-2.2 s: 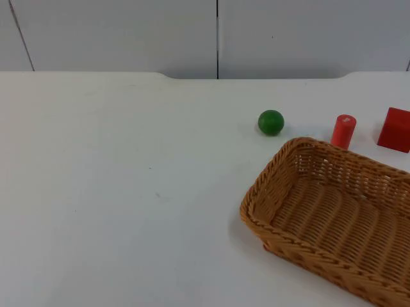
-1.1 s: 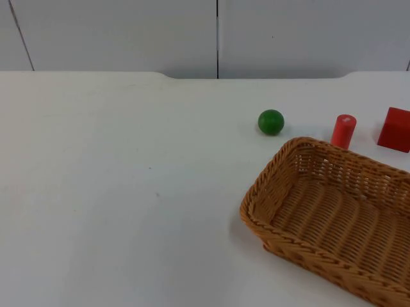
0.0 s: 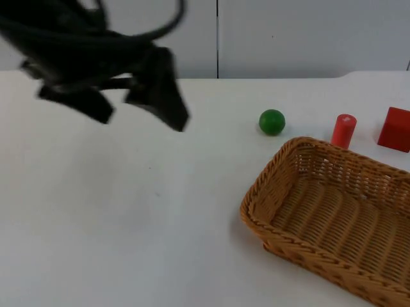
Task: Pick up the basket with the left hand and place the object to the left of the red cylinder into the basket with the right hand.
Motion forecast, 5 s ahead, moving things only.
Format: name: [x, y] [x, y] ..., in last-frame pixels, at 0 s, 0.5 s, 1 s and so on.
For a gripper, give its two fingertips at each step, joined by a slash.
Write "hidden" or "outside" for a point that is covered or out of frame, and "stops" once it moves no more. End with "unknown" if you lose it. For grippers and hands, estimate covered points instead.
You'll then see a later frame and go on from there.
brown wicker basket: [356, 224] [356, 224] [356, 224] [359, 226] [354, 226] [260, 182] [162, 151] [123, 139] stops
robot's left gripper: [107, 116]/[165, 120] [230, 156]/[287, 175] [255, 196]/[309, 220] [270, 217]/[285, 224] [266, 203]/[274, 205] [160, 173]/[169, 173] [19, 181]/[28, 178] outside outside outside outside
robot's right gripper: outside outside outside outside outside outside outside outside outside [290, 85]/[334, 72] [251, 119]/[286, 105]

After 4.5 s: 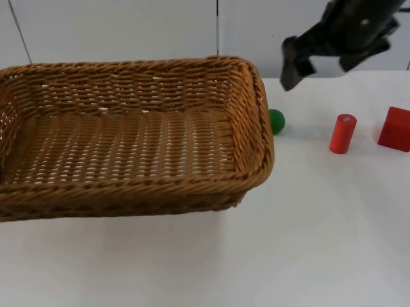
brown wicker basket: [125, 138] [125, 138] [125, 138] [124, 137] [123, 136] [123, 136] [123, 137] [125, 139] [125, 141] [124, 141] [134, 142]
green ball: [272, 122] [272, 122] hidden hidden hidden [382, 1] [266, 27] [178, 109] [121, 155] [48, 179] [13, 181]
robot's right gripper: [290, 85]/[334, 72] [251, 119]/[286, 105] [254, 134]/[279, 123] [277, 70]/[297, 62] outside [385, 4]/outside [230, 40]/[257, 23] [165, 135]/[191, 112] [159, 74]/[203, 42] outside outside

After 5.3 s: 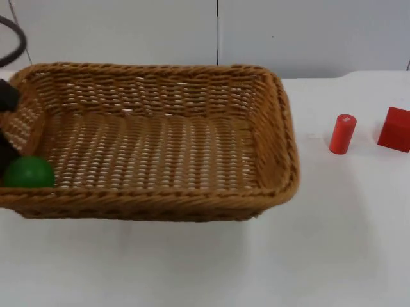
brown wicker basket: [149, 142] [195, 194] [195, 205] stops
green ball: [29, 180] [108, 221] [115, 228] [152, 230] [195, 230] [190, 232] stops
robot's left gripper: [3, 176]/[12, 173] [84, 217]/[92, 214] [93, 227]/[101, 224] [63, 207]/[108, 197] [20, 56]/[70, 44] outside stops

